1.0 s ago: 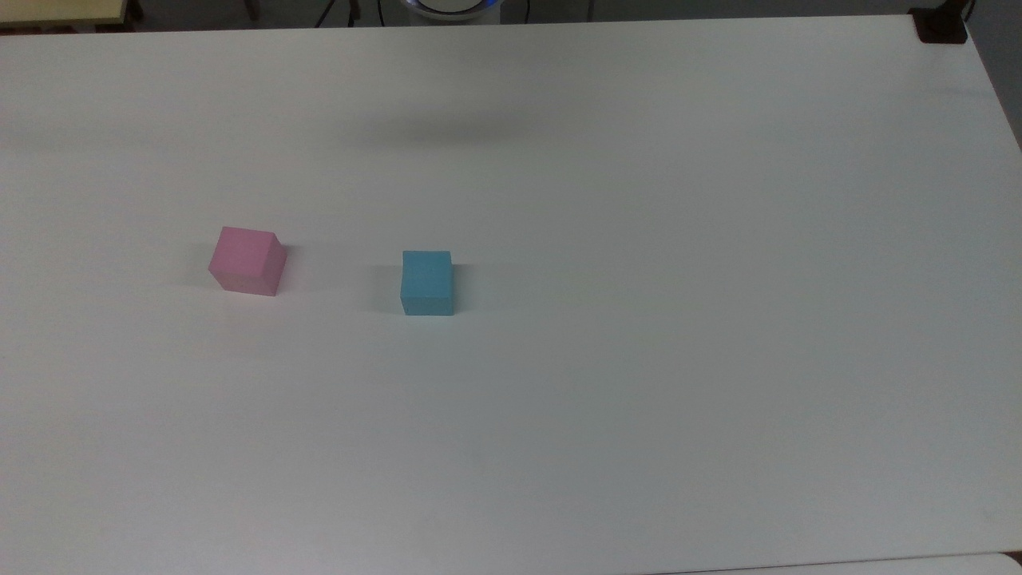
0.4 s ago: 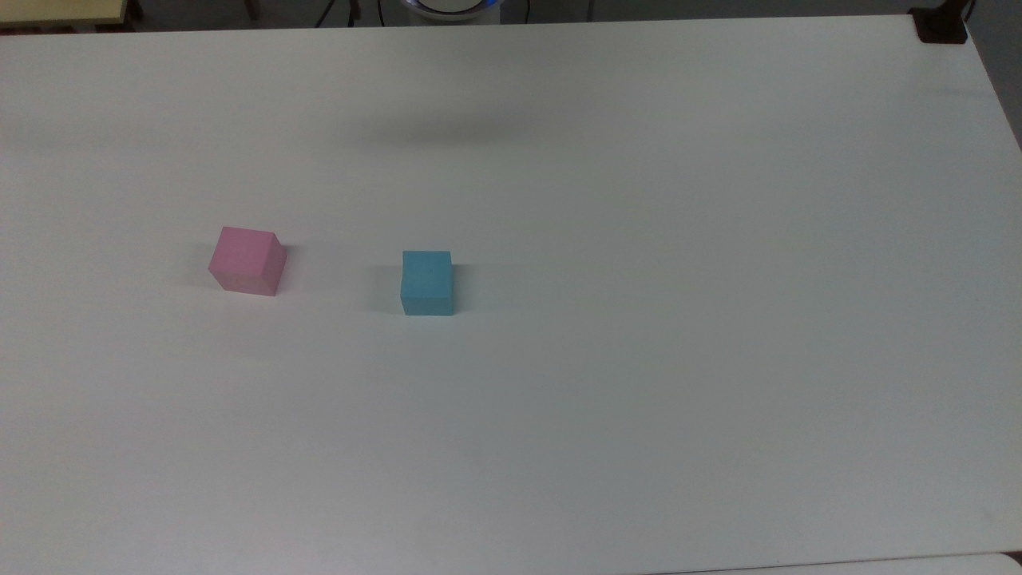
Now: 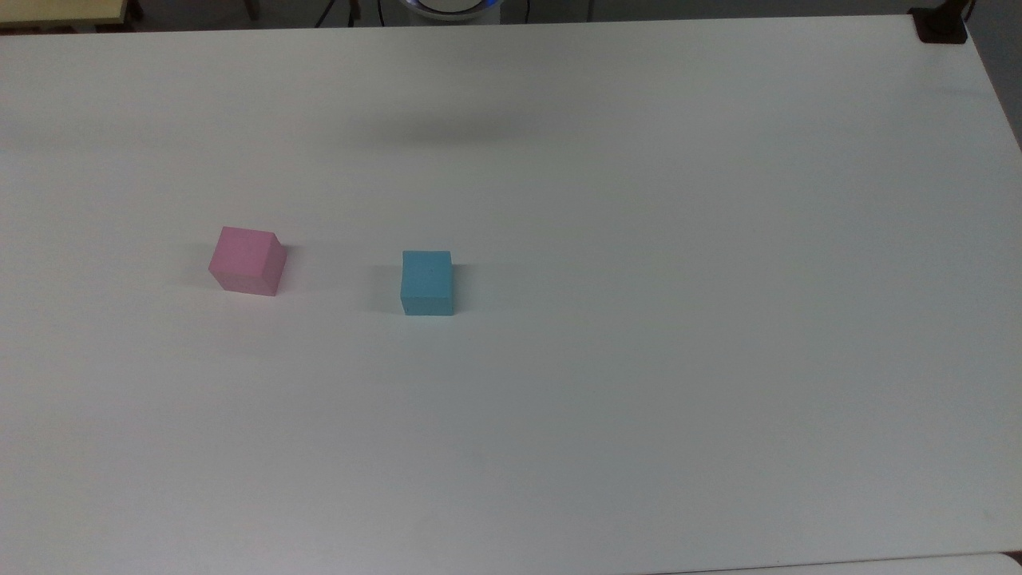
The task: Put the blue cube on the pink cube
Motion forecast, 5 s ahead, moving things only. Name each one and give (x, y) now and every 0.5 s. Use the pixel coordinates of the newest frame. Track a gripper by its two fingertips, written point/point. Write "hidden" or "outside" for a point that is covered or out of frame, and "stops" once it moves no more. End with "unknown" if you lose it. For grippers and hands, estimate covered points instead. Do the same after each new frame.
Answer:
blue cube: (426, 283) (426, 283) (426, 283) (426, 283) (426, 283) (426, 283) (426, 283) (425, 286) (377, 279) (290, 246) (227, 212)
gripper: (259, 16)/(351, 16) (259, 16)/(351, 16) (264, 36)/(352, 19) (309, 140)/(391, 127) (373, 221)/(449, 218) (390, 252)/(462, 252) (392, 265)/(463, 266) (409, 272)/(455, 276) (367, 268)/(411, 273) (249, 218)/(295, 224) (203, 193)/(248, 202)

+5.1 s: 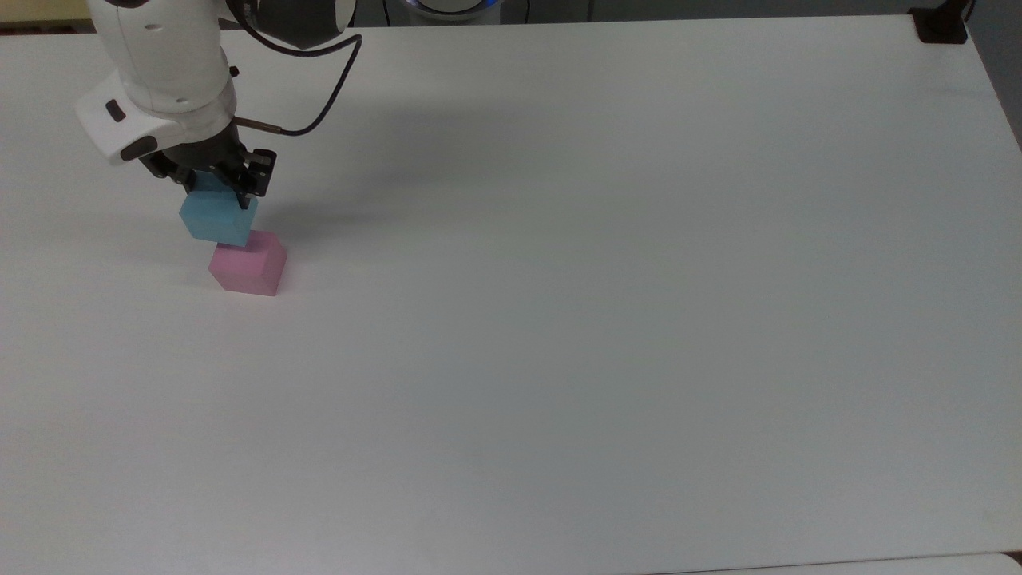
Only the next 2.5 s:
blue cube: (219, 208) (220, 227) stops
gripper: (200, 193)/(245, 201) (201, 214)/(244, 222) (183, 209)/(257, 225) (170, 143)/(250, 164) (209, 36)/(297, 54) (239, 42)/(331, 52)

